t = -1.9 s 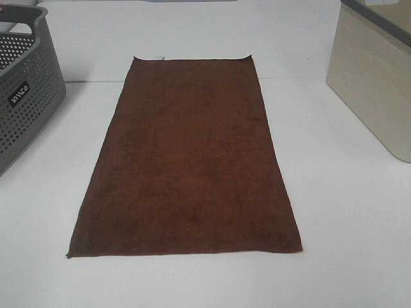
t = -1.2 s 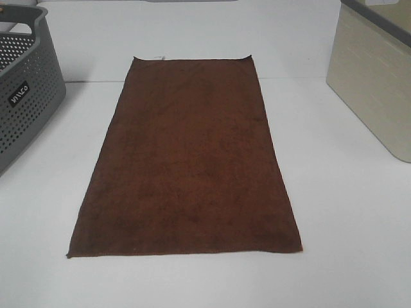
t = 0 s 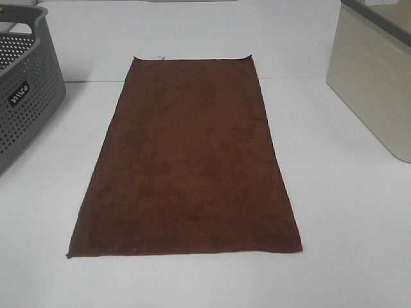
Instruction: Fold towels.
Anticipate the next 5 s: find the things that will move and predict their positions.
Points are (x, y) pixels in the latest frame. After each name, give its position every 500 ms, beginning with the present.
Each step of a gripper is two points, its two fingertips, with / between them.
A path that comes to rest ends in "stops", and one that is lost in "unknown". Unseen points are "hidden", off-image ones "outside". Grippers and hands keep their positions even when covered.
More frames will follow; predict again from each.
left gripper: outside outside outside outside outside (28, 184)/(0, 212) (65, 207)/(25, 228) (91, 210)/(58, 228) (112, 208)/(90, 224) (116, 213)/(112, 218) (111, 212)/(109, 217)
right gripper: outside outside outside outside outside (376, 203)/(410, 221) (334, 206)/(384, 217) (295, 205)/(340, 216) (260, 203)/(294, 216) (265, 213)/(276, 219) (275, 206)/(279, 210)

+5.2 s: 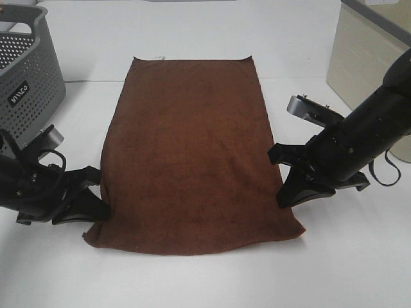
brown towel: (191, 164) (191, 187) (190, 202) (188, 170) (186, 142) (188, 124) (189, 112) (190, 116) stops
left gripper: (109, 210)/(107, 216) (91, 248)/(88, 255) (77, 272)/(74, 279) (92, 202)/(90, 209) (101, 122)/(99, 126) (119, 77)/(117, 81) (125, 63)/(121, 68) (129, 76)/(121, 84) (135, 88)/(112, 102) (135, 102)/(102, 120) (126, 114)/(90, 131)
right gripper: (278, 201)/(281, 205) (293, 237)/(296, 243) (302, 259)/(307, 266) (283, 188)/(286, 194) (254, 116)/(258, 119) (255, 74)/(259, 77) (257, 64)/(260, 68) (253, 77)/(262, 82) (248, 90)/(272, 97) (248, 100)/(281, 111) (255, 110)/(287, 123)

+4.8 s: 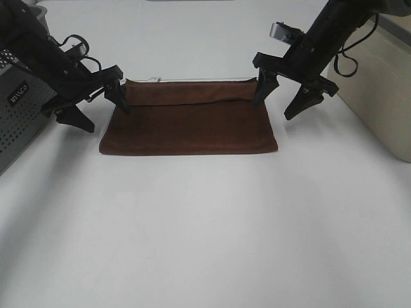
brown towel: (190, 119) (190, 119) (190, 119) (190, 123) (191, 142) (193, 138) (192, 127) (190, 123) (190, 124) (191, 125) (179, 121)
left gripper: (128, 112)/(93, 130) (122, 117)/(85, 134) (133, 121)/(103, 134) (123, 130)/(109, 136) (109, 157)/(106, 160) (113, 139)/(109, 141) (115, 116)/(112, 118) (126, 105)/(106, 114) (133, 107)/(100, 123) (131, 112)/(111, 123) (118, 101)/(114, 103)
right gripper: (255, 104)/(286, 117) (254, 120)/(287, 131) (248, 128)/(276, 137) (259, 135)/(272, 139) (275, 159)/(279, 161) (276, 140)/(279, 142) (270, 119)/(274, 121) (255, 111)/(277, 118) (247, 110)/(285, 121) (247, 107)/(287, 118) (247, 107)/(287, 118)

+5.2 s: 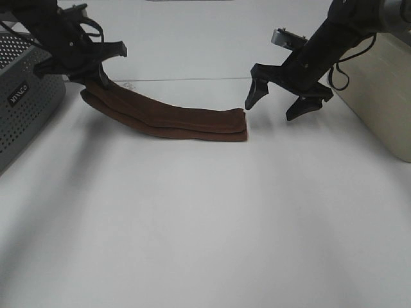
brown towel: (166, 117) (174, 111) (190, 118) (193, 119) stops
left gripper: (107, 84)/(103, 87) (150, 59)/(144, 63) (214, 80)/(192, 94) (189, 43)/(160, 62) (165, 38)/(136, 58) (164, 45)/(133, 63) (129, 36)/(91, 44) outside outside outside outside
right gripper: (247, 108)/(288, 119) (251, 84)/(294, 96) (256, 70)/(300, 81) (223, 44)/(262, 66) (163, 57)/(196, 87) (164, 85)/(193, 115) (193, 72)/(230, 96) (257, 57)/(301, 72) (337, 47)/(387, 53) outside outside

